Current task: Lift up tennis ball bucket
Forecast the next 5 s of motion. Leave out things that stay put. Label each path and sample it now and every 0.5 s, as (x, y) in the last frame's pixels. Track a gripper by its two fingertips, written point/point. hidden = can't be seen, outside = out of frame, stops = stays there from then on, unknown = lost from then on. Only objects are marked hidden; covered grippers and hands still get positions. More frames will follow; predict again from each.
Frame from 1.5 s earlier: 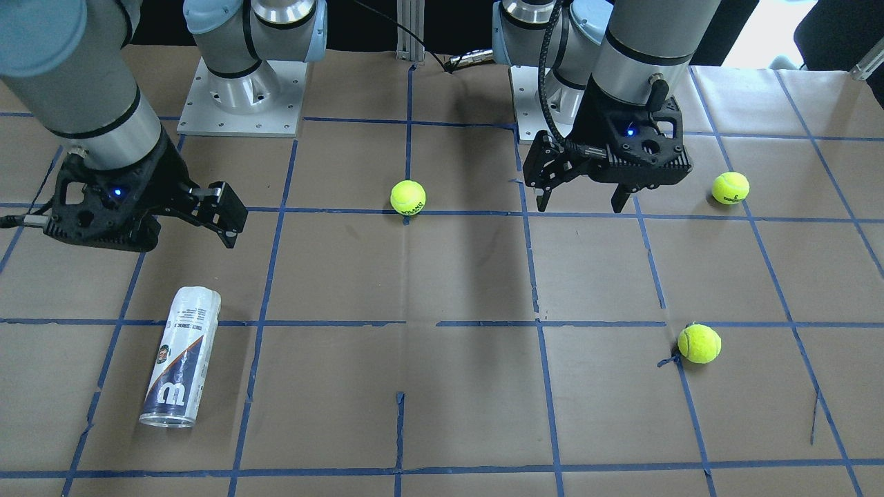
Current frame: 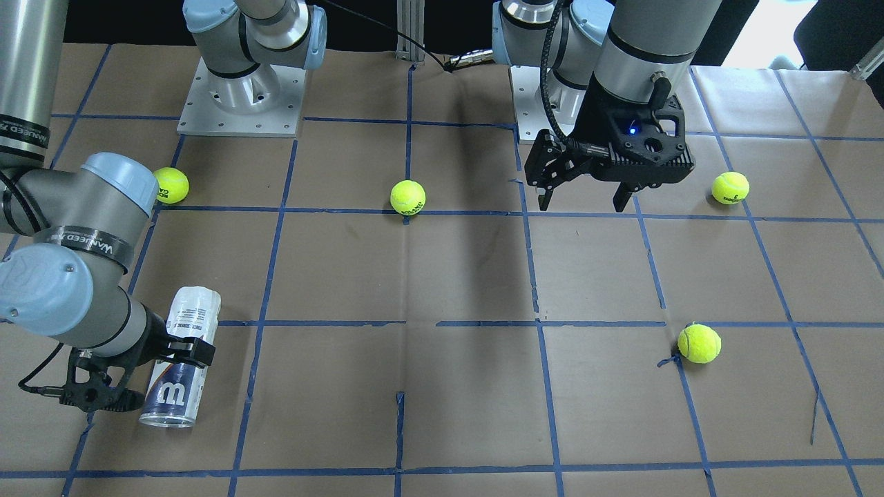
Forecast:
clear tennis ball can: (181, 356) (180, 359) (179, 362) (209, 370) (291, 384) (359, 395) (385, 396) (395, 395) (397, 392) stops
robot's left gripper: (611, 210)/(543, 209) (612, 210)/(543, 209) (612, 210)/(543, 209) (612, 210)/(543, 209) (611, 210)/(543, 209) (611, 210)/(543, 209) (611, 210)/(543, 209) (611, 210)/(543, 209) (612, 209)/(543, 208) (611, 210)/(543, 209) (588, 236)/(522, 231)
robot's right gripper: (203, 362)/(146, 354) (212, 365)/(158, 358) (207, 362)/(168, 361) (207, 375)/(165, 383) (304, 381)/(265, 411) (384, 369)/(365, 410) (392, 380)/(384, 421) (407, 369)/(402, 412) (409, 360)/(404, 411) (402, 366)/(391, 421) (336, 373)/(285, 422)

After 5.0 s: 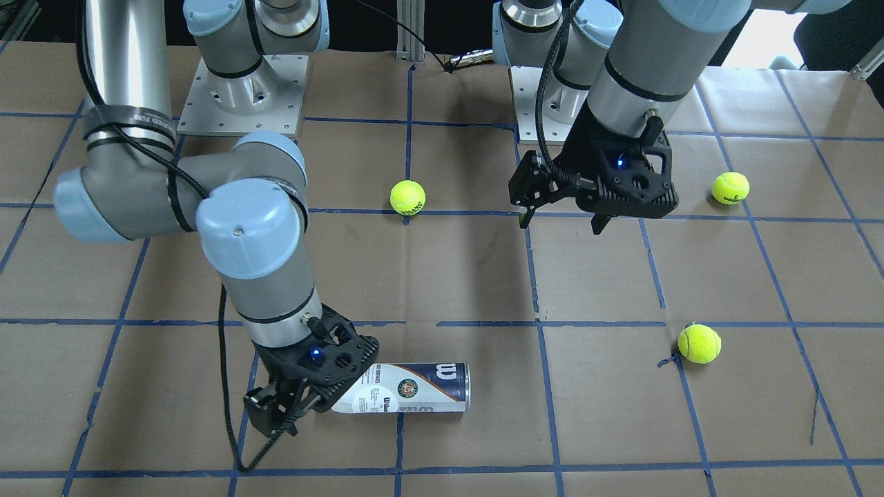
clear tennis ball can: (399, 388) (399, 388) (399, 388) (399, 388) (399, 388) (387, 388) (392, 386) (430, 383) (469, 379) (497, 377) (498, 375)
robot's left gripper: (591, 228)/(525, 224) (552, 314)/(491, 309) (479, 364)/(430, 359) (473, 373)/(427, 370) (472, 385)/(428, 382) (447, 384)/(419, 382) (430, 374)/(426, 374) (451, 348)/(448, 348) (483, 348)/(479, 348) (489, 365)/(485, 365) (494, 361)/(477, 359)
robot's right gripper: (342, 375)/(294, 425) (268, 322)/(196, 357) (231, 258)/(156, 271) (229, 250)/(155, 253) stops

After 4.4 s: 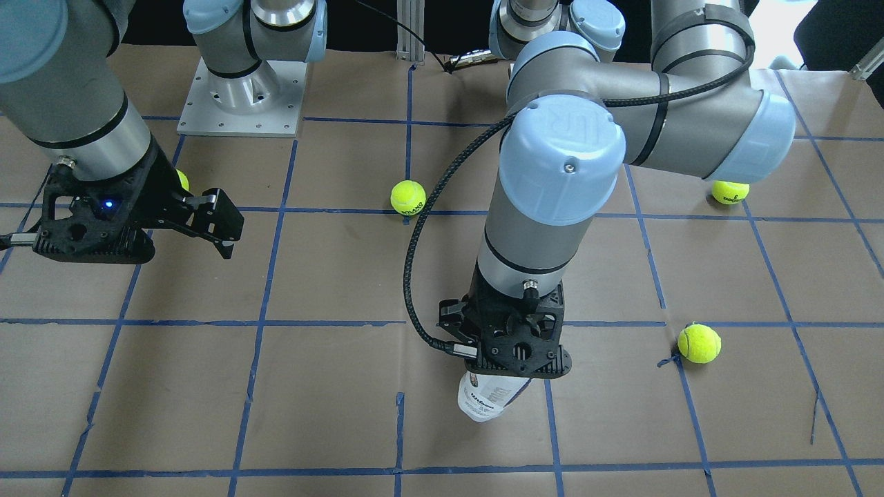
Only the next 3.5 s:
robot's left gripper: (490, 363)/(486, 362) (488, 361)/(483, 361) (519, 348)/(461, 342) (572, 245)/(497, 240) (622, 195)/(549, 195) (630, 188)/(561, 186) (624, 196)/(554, 192) (627, 197)/(556, 193)

